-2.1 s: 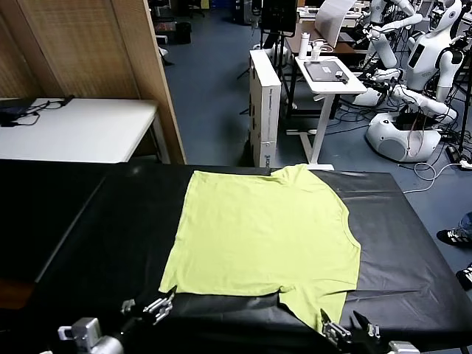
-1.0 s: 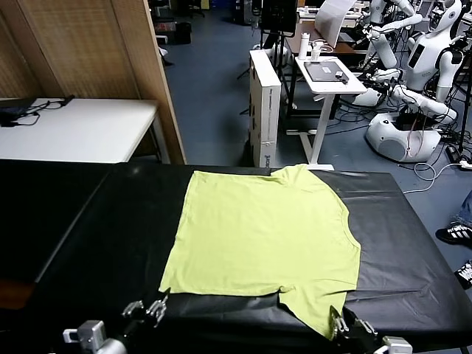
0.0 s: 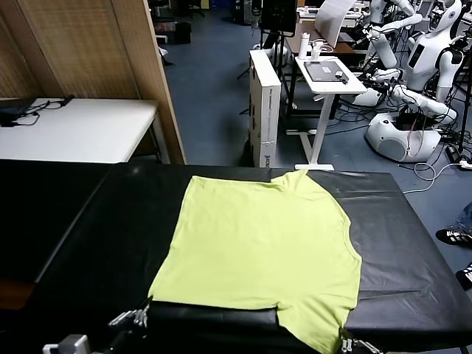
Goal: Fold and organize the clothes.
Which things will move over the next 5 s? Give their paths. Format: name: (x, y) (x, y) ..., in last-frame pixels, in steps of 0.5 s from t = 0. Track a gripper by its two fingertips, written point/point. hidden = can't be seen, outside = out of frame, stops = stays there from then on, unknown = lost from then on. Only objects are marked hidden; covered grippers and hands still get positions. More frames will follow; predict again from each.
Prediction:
yellow-green T-shirt: (263, 249) (262, 250) (260, 241) (257, 229) (256, 223) (257, 222) (257, 222) (257, 222) (258, 222) (256, 226) (243, 236)
robot's left gripper: (148, 297)/(151, 296) (152, 272)/(155, 272) (159, 250)/(161, 249) (163, 235)/(166, 235) (167, 229)/(170, 229) (164, 230)/(172, 230) (152, 241)/(179, 240) (154, 253)/(181, 253) (170, 255)/(178, 255) (160, 258)/(163, 258) (140, 279)/(143, 279)
robot's right gripper: (335, 317)/(331, 317) (330, 267)/(327, 267) (324, 236)/(322, 236) (317, 221)/(314, 221) (324, 220)/(321, 220) (332, 222)/(313, 222) (351, 244)/(321, 249) (356, 260)/(326, 265) (345, 262)/(337, 264) (335, 274)/(332, 274) (323, 282)/(321, 283)

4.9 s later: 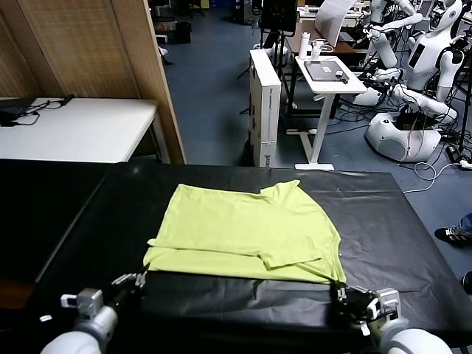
yellow-green T-shirt: (246, 235) (234, 243) stops
robot's left gripper: (143, 275)/(146, 275) (128, 282)/(145, 283) (121, 266)/(151, 264) (138, 217)/(164, 215) (158, 192)/(181, 190) (158, 187)/(179, 185) (157, 193)/(178, 190) (161, 193)/(178, 191) (169, 192)/(173, 191) (167, 189)/(170, 189) (159, 206)/(162, 206)
robot's right gripper: (324, 283)/(321, 283) (334, 279)/(310, 286) (329, 246)/(299, 255) (323, 204)/(297, 209) (311, 188)/(288, 192) (309, 191)/(287, 194) (305, 191)/(284, 194) (301, 191)/(286, 193) (294, 191)/(292, 191) (297, 180)/(295, 181) (307, 200)/(305, 201)

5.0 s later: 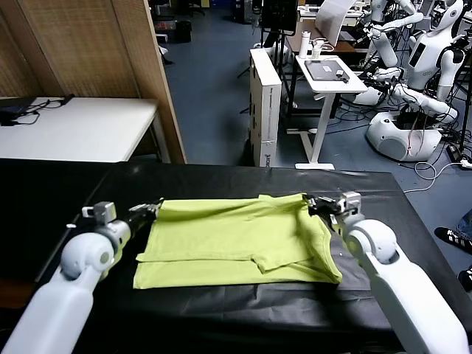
yellow-green T-shirt: (236, 243) (236, 249) (236, 256) (234, 257) (232, 258) stops
robot's left gripper: (159, 206)/(162, 206) (154, 229)/(157, 229) (153, 247)/(157, 247) (147, 252)/(151, 252) (143, 252)/(146, 252) (130, 260)/(149, 260) (118, 243)/(146, 241) (138, 229)/(164, 227) (137, 229)/(162, 227) (143, 233)/(159, 231) (149, 230)/(152, 230)
robot's right gripper: (307, 200)/(305, 201) (309, 232)/(306, 233) (308, 247)/(305, 248) (307, 246)/(305, 247) (309, 248)/(306, 248) (312, 250)/(297, 255) (325, 226)/(298, 232) (322, 214)/(296, 217) (321, 218)/(296, 220) (318, 219)/(298, 221) (313, 222)/(310, 222)

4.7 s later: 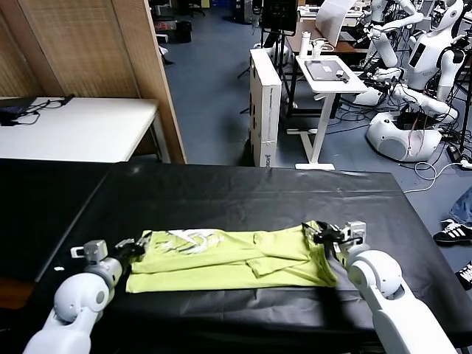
yellow-green T-shirt: (229, 260) (231, 258) (232, 257) (232, 257) (232, 257) (232, 257) (233, 257) (234, 257) (216, 256) (211, 255) (221, 255)
robot's left gripper: (149, 233)/(154, 232) (150, 227)/(152, 227) (139, 223)/(156, 222) (132, 237)/(154, 233) (129, 258)/(151, 253) (139, 262)/(160, 257) (148, 263)/(167, 257) (155, 261)/(160, 260) (130, 245)/(134, 244) (132, 240)/(136, 240) (198, 244)/(201, 244)
robot's right gripper: (312, 220)/(303, 221) (314, 223)/(311, 224) (319, 215)/(301, 217) (337, 205)/(310, 209) (345, 220)/(317, 225) (344, 221)/(315, 226) (341, 223)/(312, 228) (340, 223)/(311, 229) (340, 226)/(311, 231) (344, 230)/(314, 235) (361, 247)/(329, 251)

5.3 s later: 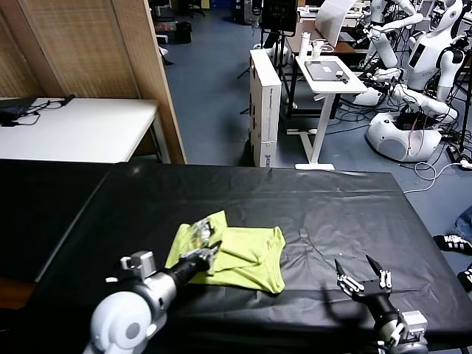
yellow-green T-shirt: (227, 255) (234, 254) stops
robot's left gripper: (229, 242)/(232, 242) (254, 241)/(257, 241) (263, 246)/(266, 246) (264, 248)/(281, 247) (230, 232)/(254, 231) (173, 225)/(200, 227) (171, 239)/(197, 238) (183, 244)/(208, 241) (187, 247)/(209, 241) (191, 247)/(205, 243) (197, 245)/(199, 244)
robot's right gripper: (364, 255)/(331, 259) (363, 259)/(330, 261) (362, 260)/(330, 262) (351, 257)/(319, 262) (321, 247)/(292, 258) (314, 235)/(286, 247) (317, 237)/(289, 249) (317, 238)/(288, 250) stops

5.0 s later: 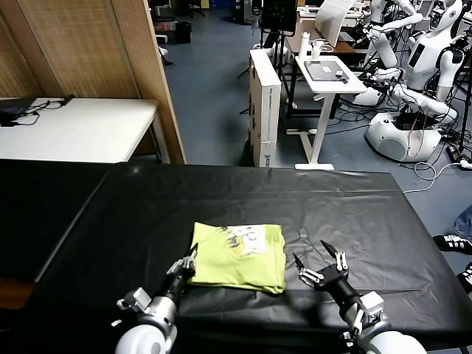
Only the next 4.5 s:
yellow-green T-shirt: (237, 256) (177, 249) (154, 236) (196, 245) (221, 255) (221, 255) (244, 252) (283, 246) (289, 246) (289, 246)
robot's left gripper: (197, 245)/(199, 244) (141, 227)/(144, 226) (143, 213)/(147, 213) (242, 240)/(245, 240) (220, 230)/(246, 234) (186, 224)/(213, 228) (180, 225)/(207, 228) (182, 227)/(209, 230) (168, 225)/(196, 225) (143, 238)/(173, 238)
robot's right gripper: (317, 240)/(288, 253) (317, 242)/(289, 253) (314, 248)/(286, 259) (308, 252)/(279, 263) (292, 255)/(265, 263) (260, 254)/(237, 258) (263, 251)/(260, 251) (326, 238)/(323, 239) (349, 227)/(319, 233) (356, 229)/(323, 235)

